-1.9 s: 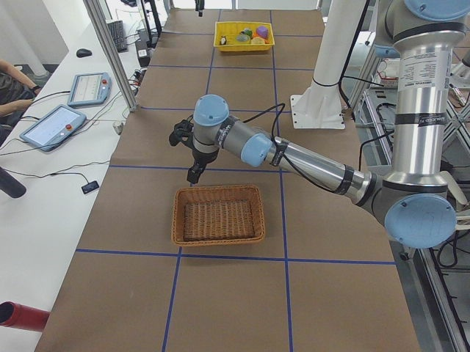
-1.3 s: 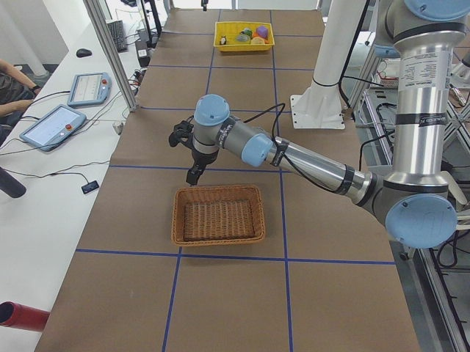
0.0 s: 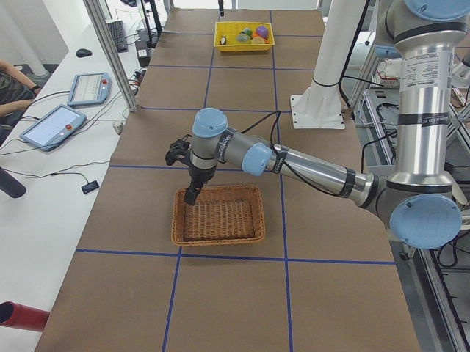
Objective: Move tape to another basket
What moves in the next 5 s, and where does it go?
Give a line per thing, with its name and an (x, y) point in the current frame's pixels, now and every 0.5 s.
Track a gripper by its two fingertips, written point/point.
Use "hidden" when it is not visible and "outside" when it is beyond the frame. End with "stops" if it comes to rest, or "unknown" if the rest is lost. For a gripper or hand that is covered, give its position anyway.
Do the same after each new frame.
yellow tape roll: (243, 38) (243, 38) (243, 38) (243, 38) (243, 38) (243, 38) (241, 36) (236, 30) (232, 24) (237, 22) (242, 20)
robot's left gripper: (191, 203)/(203, 184) (192, 201)/(204, 182) (194, 197)/(206, 178) (194, 195)/(206, 175) (196, 194)/(209, 175) (198, 192)/(210, 172) (199, 190)/(211, 171) (201, 188)/(212, 168) (205, 182)/(215, 161) (209, 160)/(215, 137) (216, 129)/(217, 106)
robot's right gripper: (221, 19)/(220, 12) (225, 19)/(225, 12) (235, 27)/(231, 22) (242, 38)/(236, 33) (241, 42)/(235, 37) (239, 43)/(235, 40) (237, 39)/(235, 38) (231, 29)/(230, 28) (229, 28)/(229, 29) (234, 29)/(234, 30) (241, 27)/(241, 29)

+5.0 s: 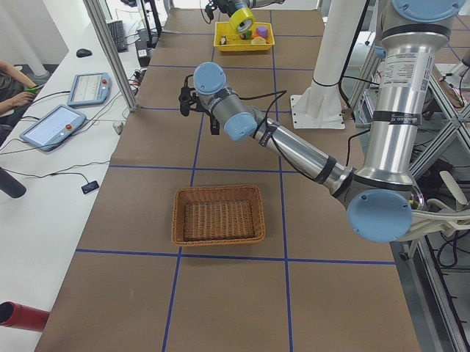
yellow tape roll: (242, 20) (233, 20) (223, 21) (216, 23) (211, 27) (208, 34) (208, 41) (210, 48) (211, 53) (212, 55) (213, 56)
robot's left gripper: (217, 129)/(218, 105) (218, 122)/(219, 99) (215, 126)/(217, 103) (214, 126)/(216, 103) (214, 126)/(215, 104) (210, 113)/(209, 90) (210, 100)/(207, 78) (214, 84)/(208, 62) (218, 65)/(210, 44) (220, 59)/(212, 39) (219, 54)/(214, 42)
robot's right gripper: (241, 27)/(241, 29) (236, 28)/(236, 31) (222, 32)/(223, 35) (216, 29)/(217, 33) (212, 33)/(213, 37) (207, 41)/(209, 45) (208, 51)/(209, 55) (211, 57)/(212, 62) (213, 62)/(214, 67) stops

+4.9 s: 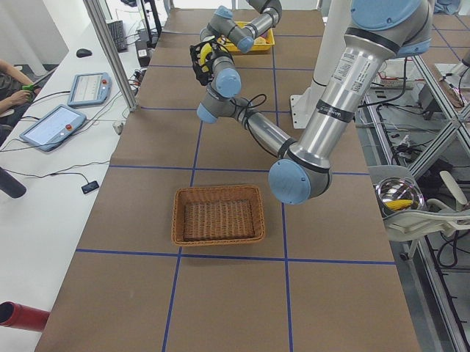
yellow tape roll: (212, 56) (217, 58) (221, 61) (219, 78) (214, 100) (209, 127) (207, 170) (204, 190) (202, 204) (204, 211) (207, 218)
robot's left gripper: (219, 56)/(213, 41) (218, 50)/(215, 44) (219, 54)/(217, 49) (220, 63)/(219, 58) (216, 80)/(214, 75) (209, 118)/(209, 113) (208, 158)/(208, 153) (206, 185)/(207, 180) (204, 194)/(205, 189) (205, 198)/(206, 192) (208, 206)/(208, 201)
robot's right gripper: (215, 64)/(216, 69) (214, 64)/(215, 69) (212, 52)/(216, 68) (214, 43)/(218, 61) (216, 35)/(218, 52) (216, 28)/(216, 41) (217, 20)/(216, 31) (218, 16)/(217, 23) (219, 15)/(219, 19) (219, 16)/(221, 17) (216, 20)/(217, 17)

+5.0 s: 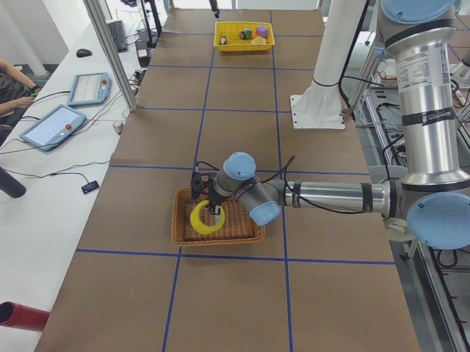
yellow tape roll: (207, 218) (214, 215) (222, 213) stops
robot's left gripper: (208, 207)/(208, 201) (219, 199)/(218, 194) (226, 195)/(225, 191) (226, 203)/(226, 199) (224, 205)/(223, 194) (215, 198)/(217, 178) (207, 200)/(212, 180) (198, 220)/(209, 199) (201, 230)/(209, 208) (203, 230)/(209, 207) (200, 226)/(207, 203)
robot's right gripper: (216, 20)/(217, 17) (216, 21)/(215, 16) (216, 22)/(214, 17) (216, 23)/(214, 17) (215, 23)/(214, 17) (216, 22)/(214, 16) (222, 21)/(220, 16) (229, 17)/(226, 11) (232, 15)/(228, 9) stops

